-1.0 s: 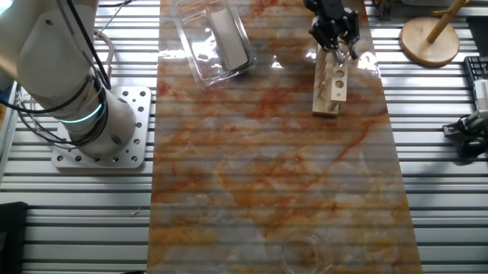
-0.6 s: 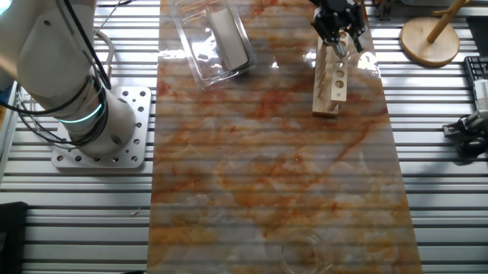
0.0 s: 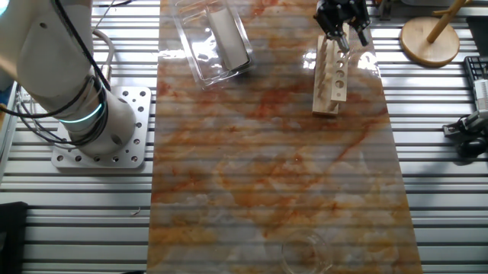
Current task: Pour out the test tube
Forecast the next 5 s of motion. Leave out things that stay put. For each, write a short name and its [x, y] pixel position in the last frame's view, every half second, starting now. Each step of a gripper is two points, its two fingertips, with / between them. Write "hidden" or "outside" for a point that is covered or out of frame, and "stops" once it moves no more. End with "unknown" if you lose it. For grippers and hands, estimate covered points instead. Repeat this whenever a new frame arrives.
gripper: [349, 48]/[364, 42] [356, 45]/[373, 38] [364, 52]/[381, 45] [371, 60]/[371, 60] [368, 66]/[368, 66] [366, 72]/[366, 72] [367, 78]/[367, 78] [366, 79]/[366, 79] [365, 79]/[365, 79] [367, 83]/[367, 83] [377, 111]/[377, 111]

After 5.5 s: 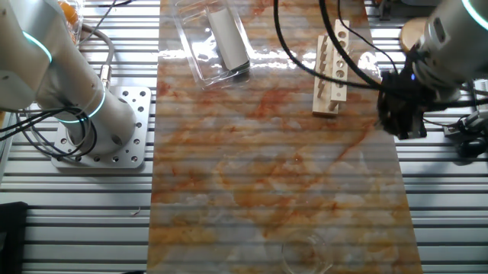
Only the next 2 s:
gripper: [377, 130]/[377, 130] [370, 146]/[370, 146] [370, 146]/[370, 146] [369, 146]/[369, 146] [364, 148]/[364, 148]

